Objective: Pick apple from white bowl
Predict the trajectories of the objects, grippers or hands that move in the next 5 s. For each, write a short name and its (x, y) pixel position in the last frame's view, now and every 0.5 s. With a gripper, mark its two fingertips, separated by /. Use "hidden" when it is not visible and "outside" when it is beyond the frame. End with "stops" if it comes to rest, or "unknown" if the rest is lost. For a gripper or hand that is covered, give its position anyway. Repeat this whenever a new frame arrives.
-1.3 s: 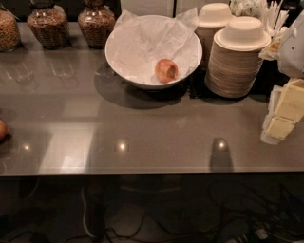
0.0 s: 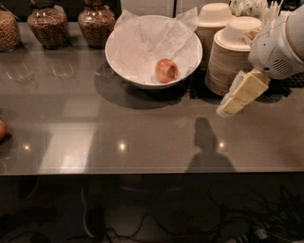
robot gripper with yellow fingers: (222, 114)/(223, 103) (200, 96)/(203, 85) (179, 82)/(182, 71) (165, 74)/(168, 62) (166, 74)/(169, 63) (163, 73)/(166, 62) (160, 74)/(163, 63) (157, 77)/(161, 65) (155, 81)/(159, 69) stops

